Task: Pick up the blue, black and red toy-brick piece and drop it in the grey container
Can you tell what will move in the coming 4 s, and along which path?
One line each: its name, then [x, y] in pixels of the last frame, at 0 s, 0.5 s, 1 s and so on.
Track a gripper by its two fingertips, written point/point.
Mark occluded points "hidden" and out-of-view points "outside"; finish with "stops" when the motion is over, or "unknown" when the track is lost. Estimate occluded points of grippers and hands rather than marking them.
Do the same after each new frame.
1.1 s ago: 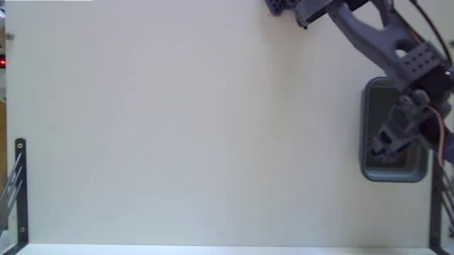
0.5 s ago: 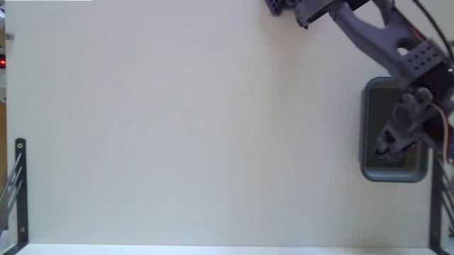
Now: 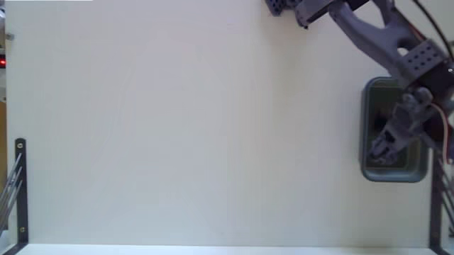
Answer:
blue, black and red toy-brick piece: [389, 122] [402, 105] [403, 104] [403, 104] [403, 104] hidden hidden hidden [403, 104]
gripper: [419, 135]/[378, 84] [419, 135]/[378, 82] [419, 135]/[378, 82] [419, 135]/[378, 82] [403, 136]/[367, 81] [377, 134]/[349, 76] [347, 127]/[330, 67] [324, 114]/[316, 55] [310, 106]/[308, 49]

